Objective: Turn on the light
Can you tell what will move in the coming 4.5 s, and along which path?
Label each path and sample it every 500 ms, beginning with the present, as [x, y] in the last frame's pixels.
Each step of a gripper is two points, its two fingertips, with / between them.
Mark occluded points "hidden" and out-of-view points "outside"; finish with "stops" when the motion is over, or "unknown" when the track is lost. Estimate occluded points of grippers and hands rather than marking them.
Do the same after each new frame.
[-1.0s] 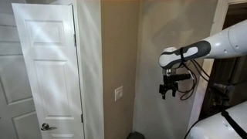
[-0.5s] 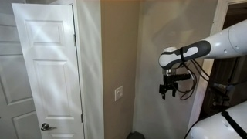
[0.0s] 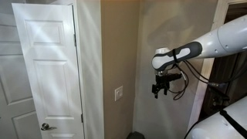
gripper: [165, 95]/[157, 98] [152, 92]/[145, 96] [142, 92]/[137, 94] [134, 93]/[133, 94] [132, 94]/[132, 94] [132, 95]/[132, 95] [126, 96]/[125, 96] [120, 95]/[120, 95] [119, 94]/[119, 94] [122, 95]/[122, 95]

